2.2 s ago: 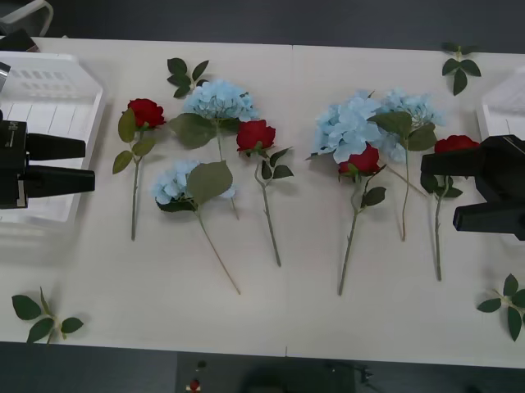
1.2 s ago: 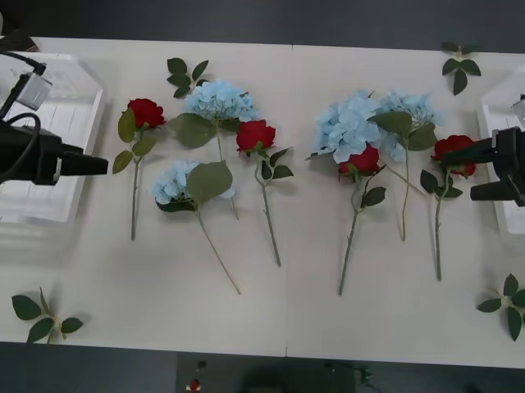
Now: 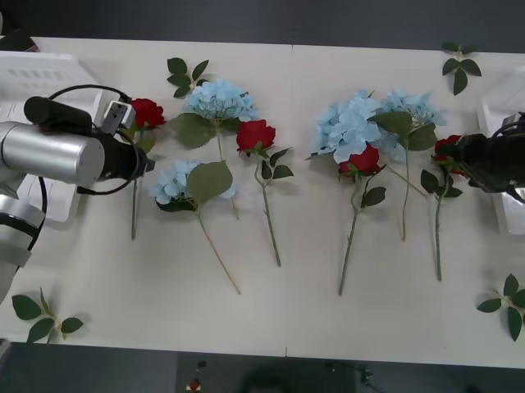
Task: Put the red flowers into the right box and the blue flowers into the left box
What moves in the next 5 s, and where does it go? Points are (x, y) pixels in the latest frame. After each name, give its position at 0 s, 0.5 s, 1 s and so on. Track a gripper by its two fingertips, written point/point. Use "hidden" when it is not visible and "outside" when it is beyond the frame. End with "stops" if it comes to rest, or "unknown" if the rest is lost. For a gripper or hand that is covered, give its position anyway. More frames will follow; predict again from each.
red rose with light leaves: (138, 151) (137, 151) (145, 148) (151, 133) (139, 114) (155, 110) (207, 114) (267, 105) (289, 105) (308, 69) (315, 54)
red rose with dark leaves: (447, 185) (443, 184) (452, 170) (491, 136) (523, 117) hidden (515, 122) stops
robot's left gripper: (151, 164)/(111, 153) (150, 171)/(119, 162) (141, 168)/(141, 168) (153, 150)/(153, 150) (128, 139)/(127, 139) (147, 161)/(147, 161) (227, 173)/(227, 173) (288, 157)/(287, 157) (313, 153)/(312, 153) (337, 117)/(337, 117) (348, 99)/(348, 99)
robot's right gripper: (441, 152)/(469, 180) (428, 164)/(446, 181) (436, 174)/(436, 174) (489, 120)/(490, 120) outside outside outside (516, 116)/outside (523, 132)/outside outside/(518, 177) (467, 214)/(458, 195)

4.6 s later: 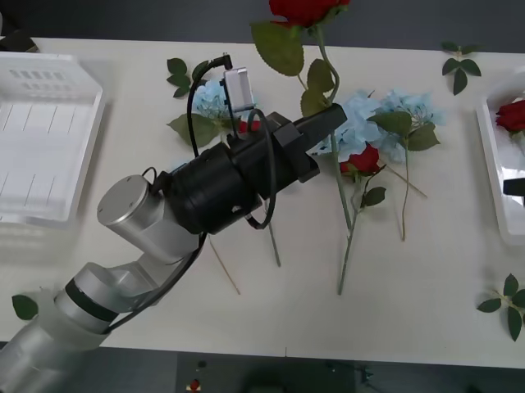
red rose with light leaves: (312, 62) (316, 52) (335, 47) (349, 61) (349, 61) (348, 61) (349, 61) (424, 58) (523, 51) hidden hidden
robot's left gripper: (341, 109)/(341, 109) (346, 98)/(346, 98) (364, 90)/(364, 90) (379, 103)/(378, 103) (378, 104)/(378, 104) (378, 104)/(378, 104) (355, 115)/(335, 112) (207, 133)/(199, 111) (157, 167)/(138, 163) (186, 191)/(145, 192) (209, 225)/(164, 219)
robot's right gripper: outside/(506, 187) (459, 214)/(449, 192) (408, 225)/(398, 199) (372, 207)/(374, 178) (343, 203)/(348, 185) (346, 190)/(346, 189) (346, 188)/(347, 187) (431, 159)/(431, 159) outside outside outside

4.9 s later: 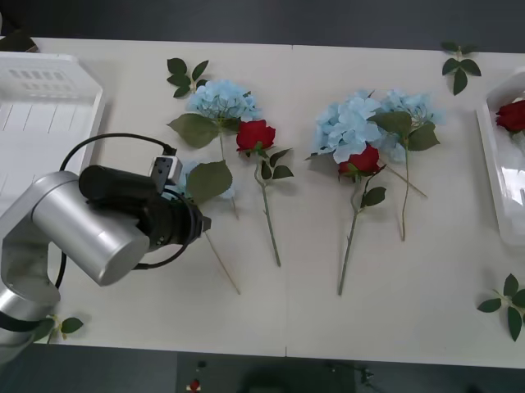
blue hydrangea with broad leaf: (197, 196) (196, 196) (192, 194) (178, 184) (94, 108) (10, 31) (8, 105) (20, 149) stops
blue hydrangea with two leaves: (407, 139) (407, 139) (407, 139) (407, 139) (404, 138) (402, 138) (415, 116) (462, 64) (428, 55) (357, 50) (311, 45)
robot's left gripper: (206, 222)/(161, 217) (209, 216)/(166, 213) (196, 207)/(185, 206) (180, 194)/(180, 194) (90, 100)/(90, 100) outside outside (37, 112)/outside (174, 150)/(139, 140) (176, 195)/(162, 167) (279, 234)/(265, 195)
robot's right gripper: outside outside (514, 153)/outside (427, 134)/(459, 140) (384, 140)/(417, 144) (388, 144)/(395, 145) (399, 127)/(399, 127) (459, 76)/(459, 76) (411, 69)/(412, 68) (333, 66)/(334, 66) (295, 59)/(295, 59)

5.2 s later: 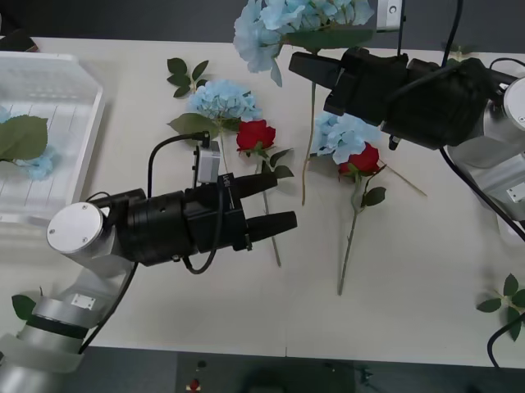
blue hydrangea with two leaves: (303, 43) (298, 48) (286, 49) (263, 43) (177, 28) (45, 25) hidden (15, 106) stops
robot's left gripper: (295, 215)/(278, 179) (331, 176)/(302, 149) (327, 152)/(321, 148) (322, 149)/(322, 149) (220, 115)/(220, 115) (63, 99)/(63, 99) outside outside (70, 142)/(43, 137) (179, 146)/(147, 141) (237, 151)/(204, 141)
robot's right gripper: (291, 57)/(292, 57) (284, 68)/(284, 67) (284, 68)/(284, 67) (280, 69)/(288, 66) (275, 70)/(292, 66) (318, 106)/(343, 88) (407, 139)/(437, 122) (398, 177)/(427, 177) (368, 186)/(398, 196) (331, 179)/(363, 190) (323, 181)/(353, 189)

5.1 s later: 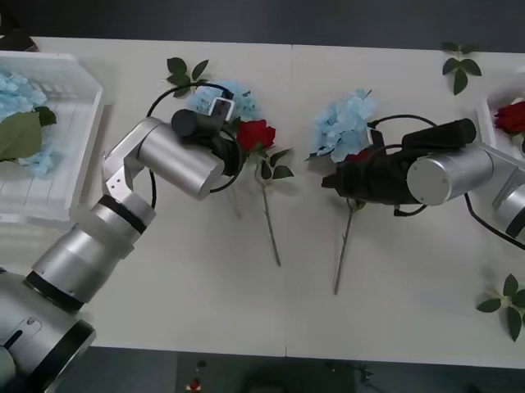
red rose with dark leaves: (355, 196) (344, 190) hidden hidden hidden hidden (522, 138) (522, 138) hidden hidden (522, 138)
blue hydrangea with two leaves: (217, 126) (217, 126) (202, 146) (188, 166) (186, 171) (186, 171) (187, 163) (138, 103) (8, 12) hidden (8, 113)
blue hydrangea with large bloom: (355, 135) (346, 129) stops
red rose with dark leaves: (263, 170) (263, 170) (258, 193) (253, 215) (252, 219) stops
robot's left gripper: (243, 156)/(210, 146) (237, 164)/(224, 160) (223, 168)/(222, 168) (172, 216)/(166, 213) (184, 205)/(143, 189) (197, 189)/(163, 178) (187, 192)/(187, 192) (157, 125)/(157, 125) outside outside outside
robot's right gripper: (325, 183)/(349, 189) (338, 181)/(339, 181) (403, 165)/(404, 165) outside outside outside outside (433, 118)/(475, 119) (391, 141)/(426, 127) (352, 157)/(384, 143) (343, 148)/(366, 139)

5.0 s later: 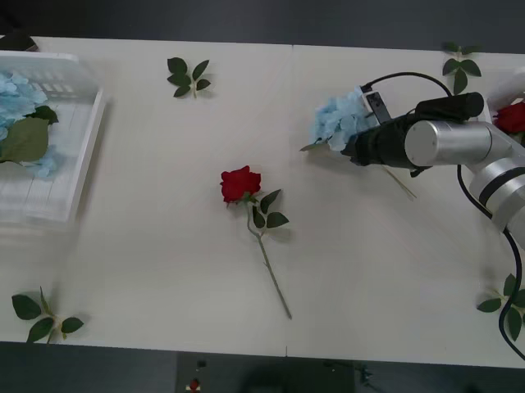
blue hydrangea with large bloom: (350, 129) (346, 129) (355, 101) (355, 67) (315, 74) (282, 81) (271, 84) (264, 93) (264, 96) (206, 96) (133, 95)
robot's left gripper: outside (132, 144)/(98, 137) (230, 197)/(198, 184) (200, 188)/(169, 174) (149, 216)/(140, 189) (249, 220)/(243, 202) (288, 197)/(274, 188) (302, 177)/(289, 172) (305, 158)/(304, 158) (304, 158)/(304, 158) (220, 162)/(220, 162)
robot's right gripper: (343, 148)/(366, 139) (355, 144)/(355, 144) (352, 116)/(352, 116) (361, 93)/(361, 93) (318, 94)/(318, 94) (276, 110)/(276, 110) (268, 110)/(268, 110) (265, 117)/(265, 117) (264, 122)/(264, 121) (260, 126)/(267, 117) (255, 132)/(271, 112)

